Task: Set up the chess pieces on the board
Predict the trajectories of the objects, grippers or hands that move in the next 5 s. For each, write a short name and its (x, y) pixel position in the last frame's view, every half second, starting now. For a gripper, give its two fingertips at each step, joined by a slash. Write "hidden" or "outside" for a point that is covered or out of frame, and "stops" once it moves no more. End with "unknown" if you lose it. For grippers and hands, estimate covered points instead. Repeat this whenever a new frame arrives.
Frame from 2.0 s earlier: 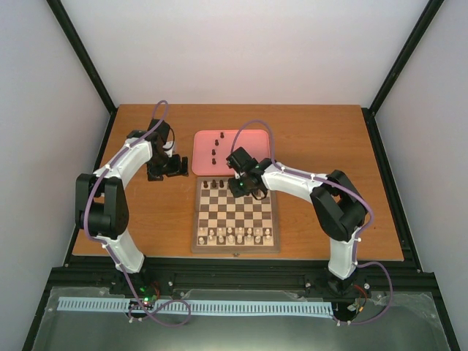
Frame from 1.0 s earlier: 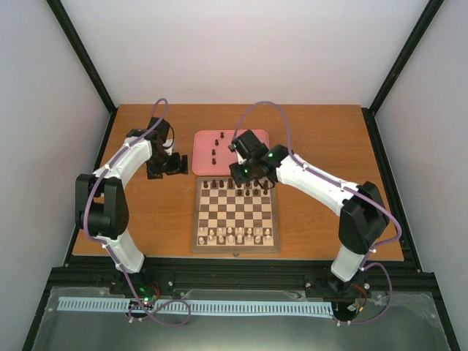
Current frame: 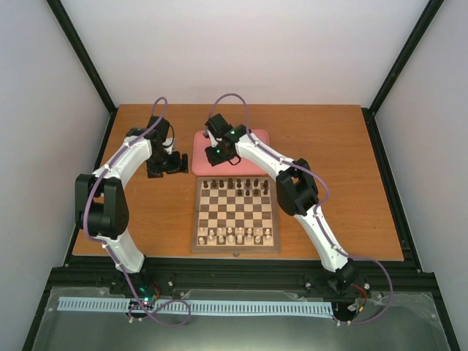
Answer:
robot's right gripper: (209, 162)/(218, 158) (208, 163)/(215, 161) (210, 161)/(214, 160) (213, 163)/(215, 163) (215, 160)/(217, 160) (219, 174)/(220, 173) (230, 197)/(232, 196) stops

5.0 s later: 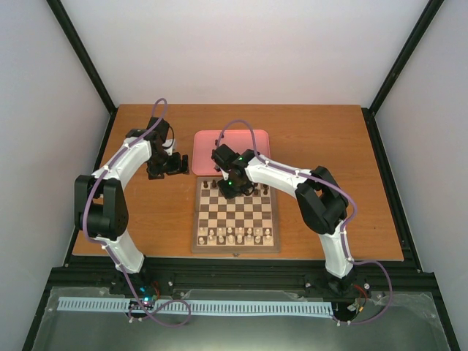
robot's right gripper: (228, 194)/(232, 192) (227, 191)/(232, 189) (225, 190)/(235, 186) (225, 190)/(234, 186) (223, 190)/(223, 190) (219, 193)/(219, 193) (224, 192)/(224, 192) (225, 192)/(225, 192) (226, 193)/(226, 193) (223, 195)/(223, 195) (210, 163)/(221, 157)

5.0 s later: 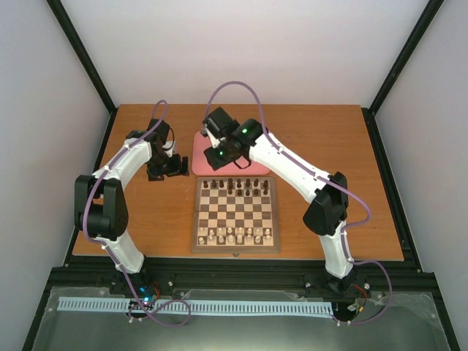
robot's left gripper: (165, 179)/(189, 175) (165, 178)/(189, 174) (186, 157)/(207, 155) (209, 155)/(224, 155) (208, 152)/(221, 152) (209, 154)/(218, 154) (212, 154)/(215, 154) (213, 155)/(213, 155) (205, 144)/(213, 144) (205, 156)/(217, 158) (207, 149)/(218, 150)
robot's right gripper: (210, 162)/(221, 157) (222, 144)/(236, 141) (230, 135)/(243, 133) (253, 124)/(267, 124) (259, 122)/(274, 122) (261, 121)/(276, 121) (260, 124)/(275, 124) stops

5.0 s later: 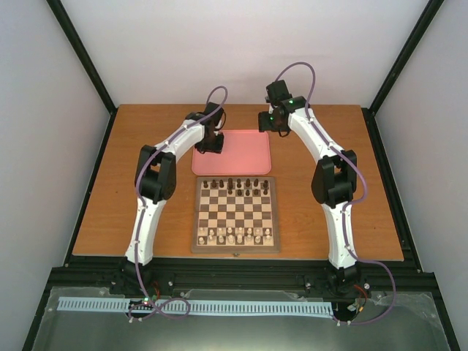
robot's left gripper: (207, 149)/(218, 151) (209, 149)/(216, 150) (210, 149)/(215, 150) (211, 149)/(213, 150) (203, 147)/(205, 147) (210, 187)/(213, 188) (221, 195)/(223, 196) stops
robot's right gripper: (261, 127)/(278, 127) (263, 127)/(278, 127) (263, 127)/(279, 127) (263, 131)/(279, 131) (263, 132)/(279, 132) (265, 135)/(280, 135) (263, 135)/(284, 135) stops

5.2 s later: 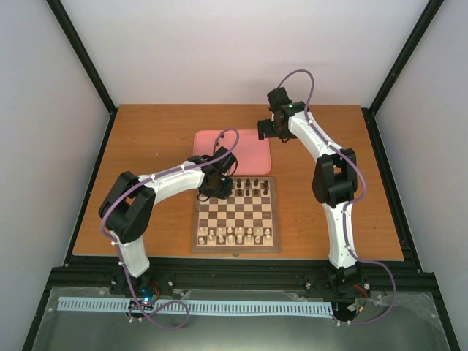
robot's left gripper: (219, 193)/(225, 194) (216, 189)/(226, 191) (201, 148)/(220, 149) (210, 138)/(224, 139) (210, 139)/(222, 140) (211, 143)/(220, 144) (213, 142)/(219, 143) (215, 143)/(217, 143) (204, 137)/(205, 137) (199, 183)/(200, 183) (211, 192)/(213, 192)

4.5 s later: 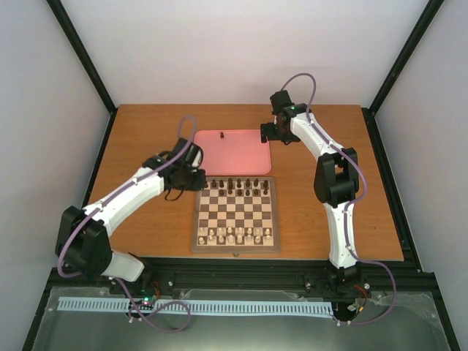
robot's left gripper: (198, 182)/(200, 183) (211, 192)/(213, 192) (214, 190)/(216, 190) (214, 188)/(216, 188) (213, 190)/(214, 190) (212, 191)/(215, 191) (209, 191)/(217, 192) (208, 192)/(216, 192) (202, 179)/(215, 179) (211, 148)/(226, 148) (217, 135)/(230, 135)

